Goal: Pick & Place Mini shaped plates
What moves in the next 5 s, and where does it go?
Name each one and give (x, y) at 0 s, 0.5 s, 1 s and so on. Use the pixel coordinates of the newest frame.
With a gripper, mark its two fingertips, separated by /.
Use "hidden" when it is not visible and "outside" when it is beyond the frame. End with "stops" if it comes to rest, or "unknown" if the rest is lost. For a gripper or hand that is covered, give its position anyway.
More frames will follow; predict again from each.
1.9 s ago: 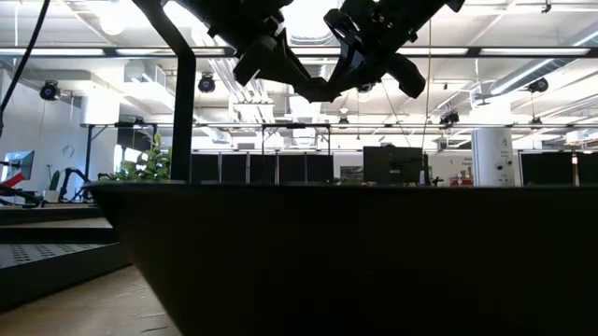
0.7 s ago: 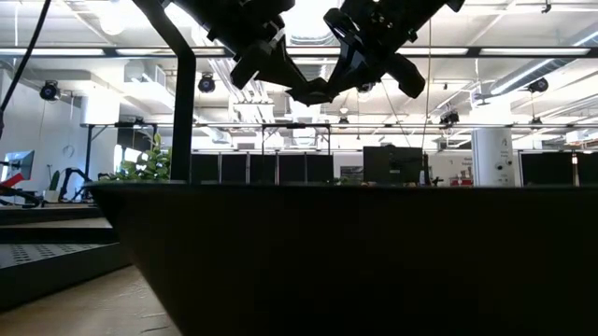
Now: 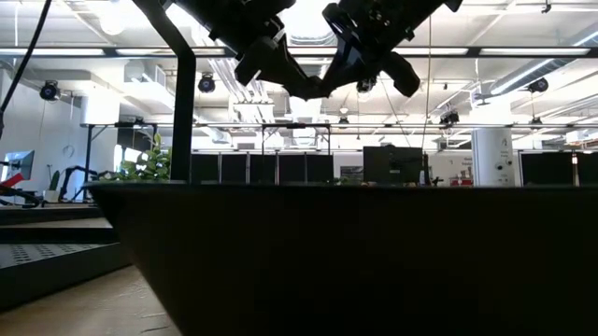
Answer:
small dark angular plate: (307, 88) (305, 88) (282, 89) (245, 91) (169, 93) (52, 59) hidden hidden hidden hidden hidden
robot's left gripper: (302, 84)/(302, 87) (302, 87)/(302, 87) (300, 89)/(300, 89) (260, 88)/(260, 88) (181, 84)/(181, 84) (30, 41)/(30, 41) outside outside outside outside outside
robot's right gripper: (322, 88)/(322, 88) (321, 87)/(321, 87) (322, 88)/(319, 84) (327, 81)/(323, 77) (335, 50)/(332, 47) (339, 35)/(338, 34) (336, 13)/(335, 15) (333, 7)/(332, 9) stops

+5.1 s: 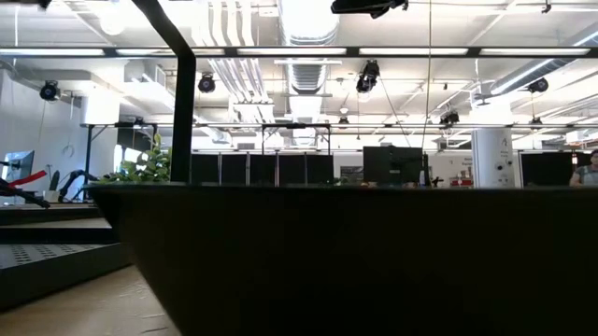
dark faceted dish: (388, 271) (388, 271) (388, 271) (388, 271) (388, 271) (388, 271) (388, 271) (388, 271) (388, 271) (385, 257) (404, 229)
robot's left gripper: outside (103, 26)/(95, 24) (120, 0)/outside outside outside outside (120, 1)/outside stops
robot's right gripper: (333, 7)/(332, 9) (333, 8)/(332, 10) (381, 18)/(375, 23) (420, 24)/(409, 30) outside/(415, 1) (411, 41)/(394, 52) (382, 140)/(362, 149) (384, 190)/(364, 197) (384, 194)/(364, 199) (397, 206)/(379, 213) (399, 217)/(396, 218)

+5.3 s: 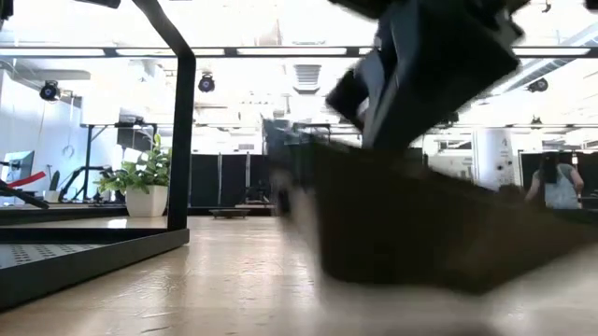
dark faceted dish: (416, 213) (329, 39) (277, 32) (269, 28) (264, 27) (255, 24) (254, 21) (251, 16) (250, 14) (246, 10) (223, 36)
robot's left gripper: (118, 2)/outside outside outside outside outside outside (220, 1)/outside (224, 7)/(230, 3) (227, 13)/(228, 13) (228, 9)/(228, 9) (209, 29)/(209, 29)
robot's right gripper: (373, 165)/(372, 165) (343, 28)/(343, 28) (297, 19)/(297, 19) (290, 16)/(290, 16) (287, 13)/(287, 13) (278, 13)/(278, 13) (277, 8)/(277, 8) (275, 5)/(275, 5) (275, 5)/(275, 5) (273, 2)/(276, 1) outside

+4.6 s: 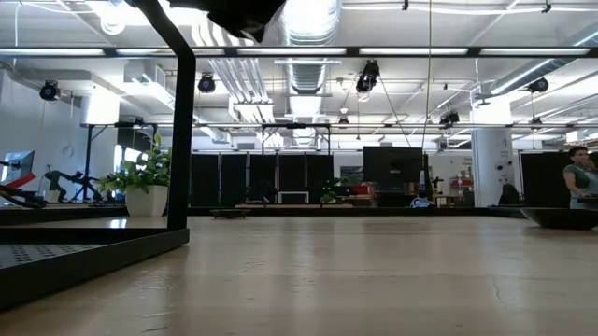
dark faceted dish: (245, 8) (218, 43) (108, 28) (42, 19) hidden hidden hidden hidden hidden hidden hidden
robot's left gripper: (227, 8)/(227, 8) (200, 37)/(200, 37) (67, 39)/(67, 39) outside outside outside outside outside outside (6, 50)/outside (140, 31)/(137, 28)
robot's right gripper: outside outside outside outside outside outside outside outside outside outside (396, 38)/(396, 38)

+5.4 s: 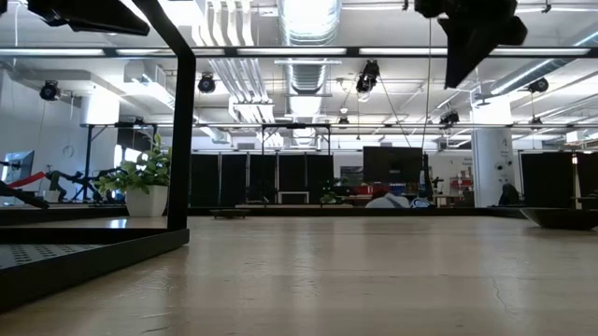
dark glossy oval dish: (563, 217) (563, 217) (563, 217) (563, 217) (563, 217) (570, 218) (519, 195) (452, 138) (387, 83) (335, 50) (303, 47)
robot's left gripper: (147, 27)/(147, 24) (152, 7)/(152, 4) outside outside outside outside outside (153, 2)/(154, 1) outside outside outside/(228, 0)
robot's right gripper: (449, 85)/(449, 85) (450, 99)/(454, 100) (489, 148)/(501, 146) (535, 195)/(548, 191) (541, 212)/(555, 208) (562, 218)/(563, 218) (522, 194)/(522, 194) (442, 126)/(442, 126) (396, 77)/(396, 77) (345, 39)/(345, 39) (316, 53)/(315, 52)

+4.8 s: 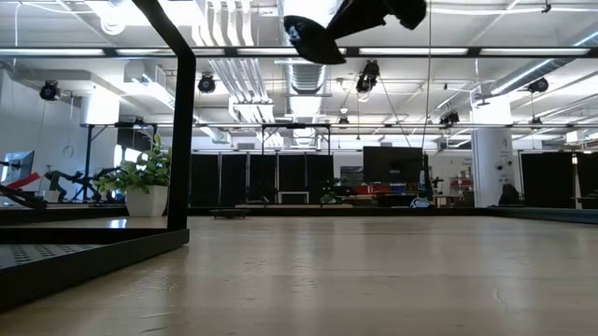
dark glossy oval dish: (314, 40) (287, 57) (284, 56) (284, 56) (284, 59) (285, 61) (281, 62) (271, 62) (233, 56) (145, 47) (26, 103)
robot's left gripper: outside outside/(252, 1) (265, 29)/(265, 34) (267, 28)/(266, 34) (263, 44)/(262, 50) (262, 50)/(261, 56) (261, 60)/(261, 61) (260, 61)/(260, 61) (229, 59)/(229, 59) (141, 19)/(141, 19) outside
robot's right gripper: (327, 39)/(327, 39) (300, 55)/(300, 55) (295, 54)/(295, 54) (295, 54)/(295, 54) (295, 55)/(295, 54) (295, 54)/(295, 54) (296, 54)/(296, 54) (296, 55)/(294, 50) (306, 4)/outside outside outside

